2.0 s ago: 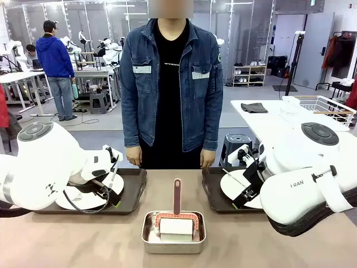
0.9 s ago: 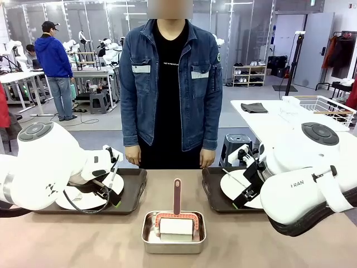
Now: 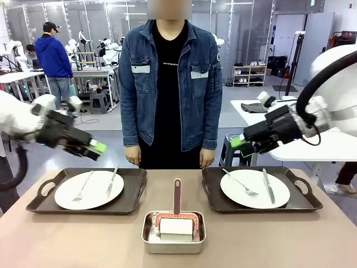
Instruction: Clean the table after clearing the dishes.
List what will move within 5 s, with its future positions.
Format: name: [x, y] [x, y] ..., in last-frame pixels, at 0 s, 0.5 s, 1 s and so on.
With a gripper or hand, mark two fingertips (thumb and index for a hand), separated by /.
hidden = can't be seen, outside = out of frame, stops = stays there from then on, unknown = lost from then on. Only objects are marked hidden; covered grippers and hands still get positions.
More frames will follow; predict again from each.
dark serving tray: [260, 190] [260, 190] [260, 190] [260, 190] [260, 190] [260, 190] [255, 170] [251, 151] [249, 134] [256, 129] [264, 123]
white plate: [255, 189] [255, 189] [255, 189] [255, 189] [255, 189] [255, 189] [253, 169] [251, 149] [250, 132] [258, 127] [265, 122]
metal fork: [241, 183] [241, 183] [241, 183] [241, 183] [241, 183] [241, 183] [240, 166] [239, 148] [240, 133] [249, 128] [258, 123]
metal table knife: [269, 186] [269, 186] [269, 186] [269, 186] [269, 186] [269, 186] [262, 167] [255, 147] [250, 130] [257, 124] [264, 119]
hand on the left: [140, 161]/[138, 165] [140, 162]/[139, 166] [139, 163]/[137, 167] [140, 166]/[137, 169] [175, 159]/[176, 164] [205, 171]/[201, 178] [211, 159]/[207, 166] [216, 148]/[213, 153] [224, 138]/[221, 142] [240, 133]/[238, 137] [257, 127]/[255, 132]
hand on the right: [201, 164]/[202, 168] [200, 164]/[201, 168] [198, 162]/[200, 166] [207, 155]/[209, 160] [264, 149]/[269, 153] [283, 173]/[293, 173] [267, 155]/[274, 154] [250, 137]/[255, 135] [237, 122]/[239, 121] outside outside
robot's left gripper: [104, 151]/[99, 157] [38, 141]/[48, 160] outside outside outside stops
robot's right gripper: [241, 154]/[232, 144] [287, 156]/[288, 136] outside outside outside outside outside outside outside outside [316, 147]/[309, 141]

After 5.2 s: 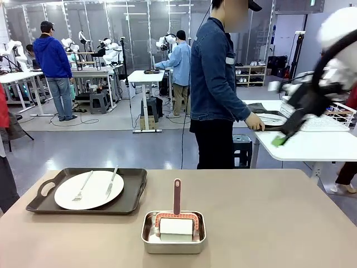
pink lint roller: [177, 215] [177, 215] [177, 215] [177, 215] [177, 215] [177, 215] [177, 215] [177, 215] [177, 215] [175, 206] [199, 178]
metal fork: [261, 121] [262, 121] [263, 121] hidden hidden hidden hidden hidden hidden hidden [291, 104]
metal table knife: [267, 117] [267, 117] [268, 117] [268, 117] [268, 117] [268, 117] [268, 117] [268, 117] [268, 117] [268, 117] [265, 102]
gray dish cloth: [254, 108] hidden hidden hidden [262, 102] hidden hidden hidden hidden hidden [268, 103]
hand on the left: [263, 125]/[262, 130] [267, 122]/[264, 127] [270, 119]/[267, 124] outside outside outside outside outside outside [268, 117]/[264, 121] [267, 103]/[264, 107]
robot's right gripper: [281, 145]/[274, 145] [226, 171]/[220, 180] [223, 175]/[217, 183] [222, 174]/[217, 183] [195, 182]/[192, 192] [182, 187]/[180, 196] [177, 193]/[176, 200] [176, 196]/[176, 201] [176, 198]/[176, 200] [176, 194]/[175, 196] [200, 157]/[196, 159]

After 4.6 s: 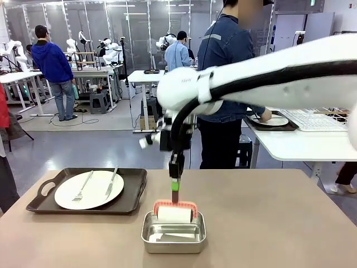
pink lint roller: [175, 204] [205, 171] [224, 178] [238, 184] [230, 188] [229, 196] [236, 200] [260, 202] [290, 201] [319, 200] [324, 199]
white plate: [269, 120] [269, 120] [269, 120] [269, 120] [269, 120] [269, 120] [269, 120] [269, 120] [265, 113] [258, 103] [263, 104]
metal table knife: [268, 117] [264, 98] [263, 95] [262, 91] [263, 90] [284, 93] [293, 100] [293, 104] stops
gray dish cloth: hidden [268, 103] [267, 97] [266, 93] [261, 92] hidden hidden hidden hidden [262, 118] [269, 102]
hand on the left: [268, 117]/[264, 121] [266, 99]/[264, 104] [267, 96]/[265, 101] [266, 93]/[265, 99] [264, 90]/[263, 95] [286, 87]/[288, 89] [300, 89]/[304, 89] [290, 107]/[291, 110] [280, 118]/[277, 122] [276, 117]/[272, 121] [271, 105]/[273, 108]
hand on the right: outside [270, 97]/[274, 100] [267, 92]/[271, 95] [265, 88]/[269, 90] [261, 85]/[266, 88] outside outside outside outside outside [259, 94]/[264, 98]
robot's right gripper: [176, 187]/[175, 189] [211, 156]/[207, 157] [249, 172]/[244, 171] [249, 171]/[245, 170] [241, 180]/[237, 177] [238, 189]/[235, 186] [247, 197]/[245, 193] [273, 196]/[270, 193] [304, 192]/[299, 189] [328, 189]/[322, 188] [333, 186]/[327, 185]

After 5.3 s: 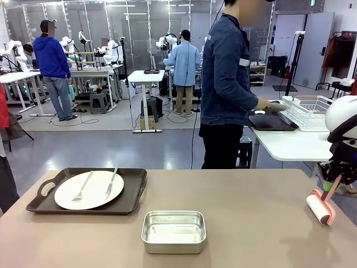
pink lint roller: [324, 202] [324, 200] [298, 188] [272, 177] [239, 172] [207, 185] [199, 189] [191, 194] [170, 203] [169, 208] [169, 211]
white plate: [268, 104] [271, 102] hidden hidden hidden hidden hidden [333, 105] stops
gray dish cloth: [274, 107] [271, 96] hidden hidden hidden hidden hidden hidden hidden hidden hidden
hand on the left: [274, 104]/[281, 107] [268, 104]/[266, 107] outside outside outside outside outside outside [279, 119]/[274, 123] [229, 139]/[223, 142] [225, 138]/[219, 141]
robot's right gripper: [332, 190]/[326, 189] [332, 189]/[326, 188] [332, 189]/[326, 188] [316, 173]/[310, 173] [235, 159]/[231, 162] [202, 173]/[201, 177] [204, 175]/[202, 179] [191, 178]/[190, 182] [168, 189]/[167, 193] [167, 193]/[167, 197] [169, 199]/[169, 203]

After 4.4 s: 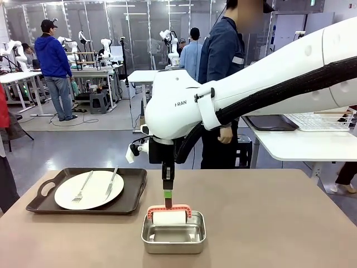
hand on the left: [230, 139]/[224, 142] [226, 138]/[220, 141] [221, 137]/[216, 140] [210, 137]/[206, 140] [172, 143]/[169, 147] [142, 149]/[139, 153] [143, 155]/[140, 159] [148, 160]/[146, 165] [85, 155]/[76, 160] [92, 162]/[89, 166] [96, 164]/[91, 168]
hand on the right: outside outside outside [227, 131]/[228, 135] [211, 142]/[213, 146] [201, 153]/[203, 157] [212, 164]/[214, 169] [216, 167]/[219, 171] [196, 157]/[196, 161] [197, 166]/[200, 170] [196, 165]/[199, 169]
robot's right gripper: [167, 192]/[167, 196] [169, 198]/[168, 202] [169, 199]/[169, 202] [171, 193]/[171, 202] [172, 187]/[172, 198] [173, 184]/[173, 197] [173, 184]/[173, 197] [173, 184]/[173, 197] [188, 162]/[183, 164] [250, 148]/[251, 133] [333, 150]/[342, 126]

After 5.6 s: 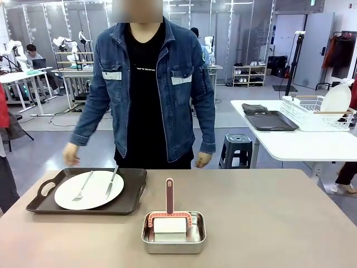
dark serving tray: [89, 191] [90, 191] [102, 186] [150, 168] [225, 131] [245, 113] [267, 118] [268, 119] stops
white plate: [89, 190] [90, 190] [100, 186] [147, 167] [224, 130] [247, 113] [265, 116] [268, 118] stops
metal fork: [83, 187] [84, 187] [93, 183] [141, 165] [216, 131] [242, 114] [260, 117] [262, 119] stops
metal table knife: [112, 183] [112, 182] [120, 179] [160, 161] [225, 126] [245, 110] [264, 114] [267, 116] [270, 118] stops
hand on the left: [78, 160]/[71, 165] [49, 164]/[44, 170] [66, 177]/[57, 180] [112, 164]/[105, 168] [199, 139]/[193, 145] [250, 123]/[246, 129] [274, 120]/[269, 127] [273, 122]/[268, 128] [272, 122]/[267, 127] [271, 118]/[266, 121] [273, 120]/[268, 123]
hand on the right: [197, 164]/[199, 167] [151, 169]/[156, 176] [150, 169]/[156, 173] [179, 151]/[185, 153] [221, 117]/[225, 116] [224, 103]/[226, 103] outside outside outside outside [250, 108]/[254, 110]
robot's left gripper: outside outside outside outside outside outside [38, 113]/[38, 122] [115, 141]/[114, 131] [123, 155]/[123, 144] [128, 156]/[129, 143] [165, 160]/[167, 147]

